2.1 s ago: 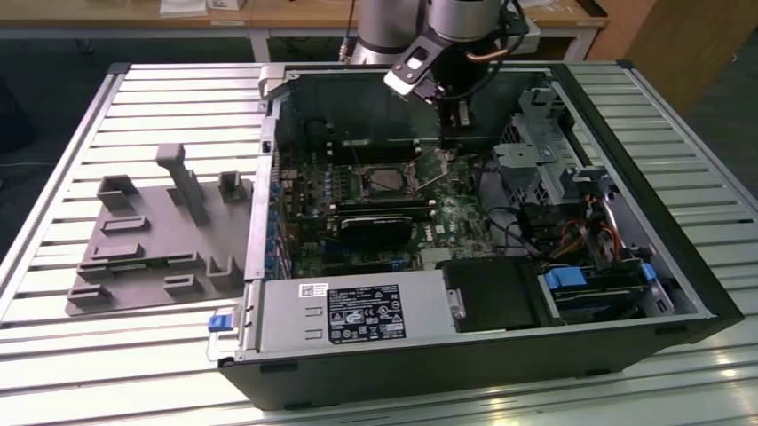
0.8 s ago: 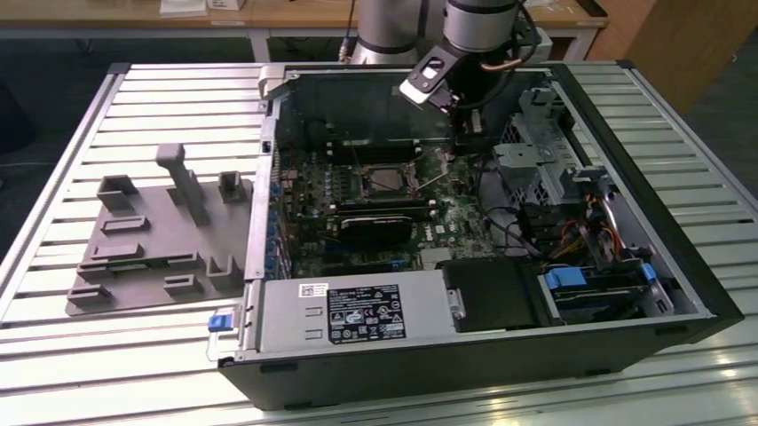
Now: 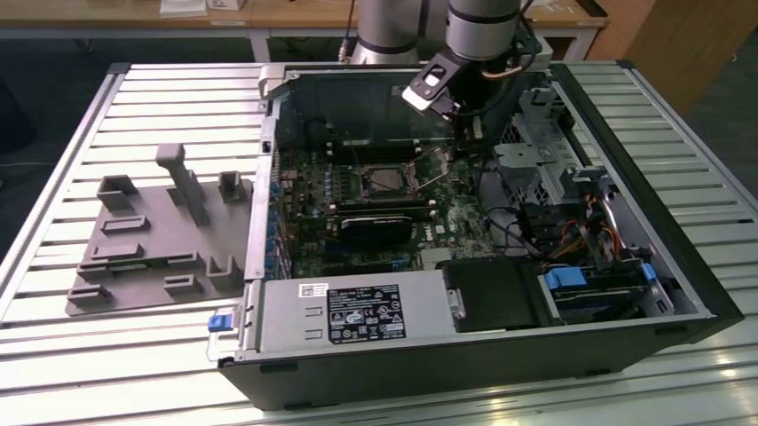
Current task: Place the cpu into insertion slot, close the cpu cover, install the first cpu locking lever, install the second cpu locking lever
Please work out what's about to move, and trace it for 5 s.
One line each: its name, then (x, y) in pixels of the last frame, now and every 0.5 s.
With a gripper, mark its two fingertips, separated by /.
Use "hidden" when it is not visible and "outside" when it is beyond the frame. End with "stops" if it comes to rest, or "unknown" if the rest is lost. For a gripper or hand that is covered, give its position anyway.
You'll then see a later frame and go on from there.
metal CPU locking lever: (434, 180) (434, 180) (434, 180) (434, 180) (432, 179) (430, 177) (429, 176) (428, 176) (425, 175) (421, 175) (417, 173)
gripper: (457, 163)/(457, 163) (457, 166)/(457, 166) (457, 167)/(457, 167) (456, 168)/(456, 167) (451, 168)/(451, 168) (445, 169)/(445, 168) (443, 169)/(443, 168) (442, 169)/(442, 169) (437, 169)/(437, 169) (431, 169)/(431, 169) (423, 170)/(423, 170)

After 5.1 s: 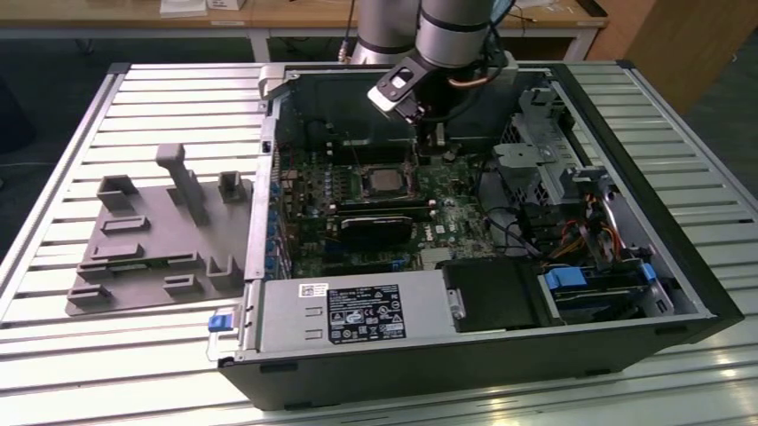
metal CPU locking lever: (416, 173) (413, 173) (411, 173) (409, 174) (406, 175) (404, 176) (401, 178) stops
gripper: (421, 170)/(421, 170) (413, 170)/(413, 170) (412, 170)/(412, 170) (412, 171)/(412, 171) (405, 172)/(405, 172) (401, 174)/(401, 174) (395, 175)/(395, 175) (391, 176)/(391, 176) stops

